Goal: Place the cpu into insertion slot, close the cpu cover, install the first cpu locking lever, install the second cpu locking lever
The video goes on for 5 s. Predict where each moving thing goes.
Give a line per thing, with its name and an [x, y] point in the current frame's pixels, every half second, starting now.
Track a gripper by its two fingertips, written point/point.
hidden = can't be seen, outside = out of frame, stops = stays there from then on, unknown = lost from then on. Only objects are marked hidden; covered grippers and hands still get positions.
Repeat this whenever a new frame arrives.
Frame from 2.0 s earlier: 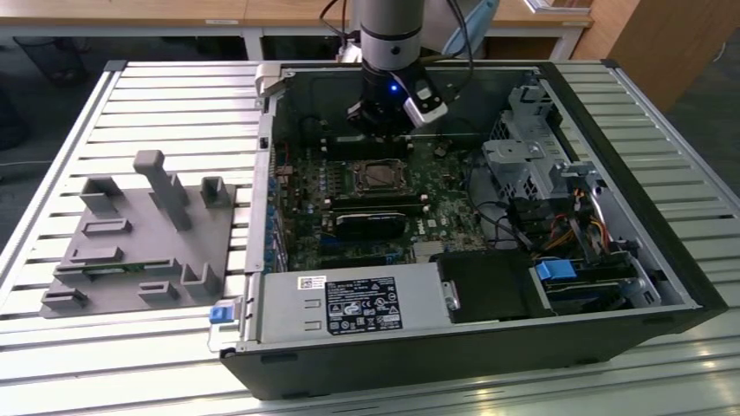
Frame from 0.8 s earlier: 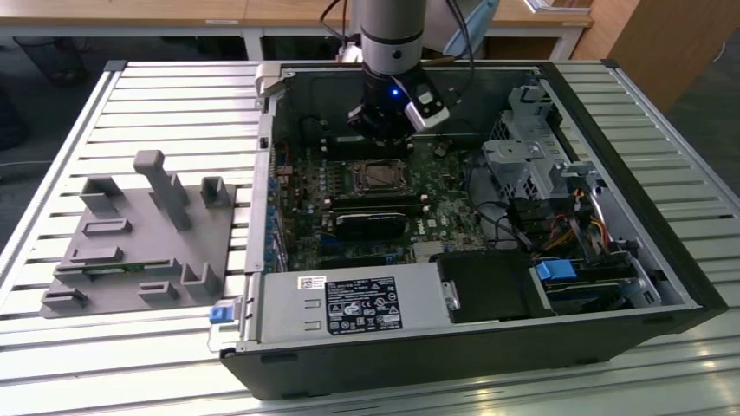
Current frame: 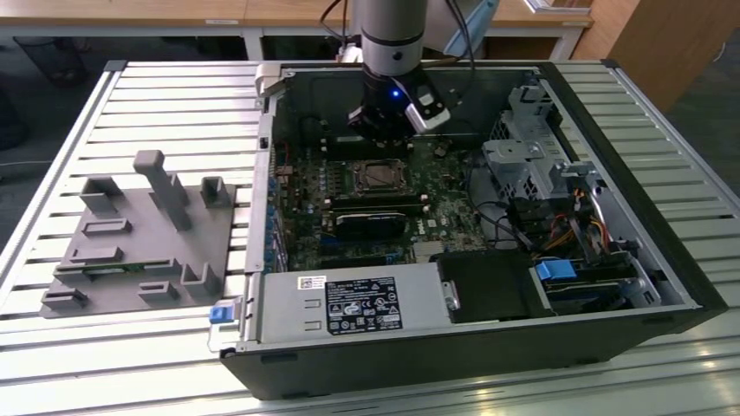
gripper: [390, 157]/[390, 157] [390, 158]/[390, 158] [391, 160]/[390, 160] [391, 160]/[391, 160] [392, 153]/[391, 153] [392, 150]/[392, 150] [393, 154]/[392, 154] [393, 159]/[393, 159] [393, 163]/[392, 163] [394, 168]/[393, 168] [395, 172]/[394, 172]

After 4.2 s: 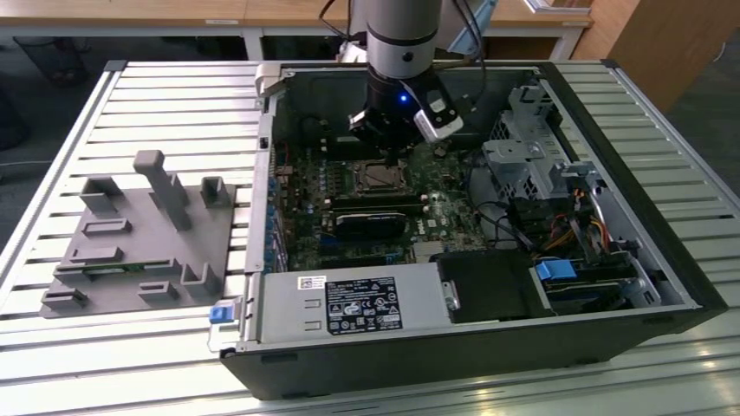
gripper: [393, 164]/[393, 164] [394, 170]/[394, 170] [395, 173]/[394, 173] [395, 177]/[395, 177] [396, 180]/[395, 180] [390, 182]/[390, 182] [382, 183]/[382, 183] [378, 184]/[378, 184] stops

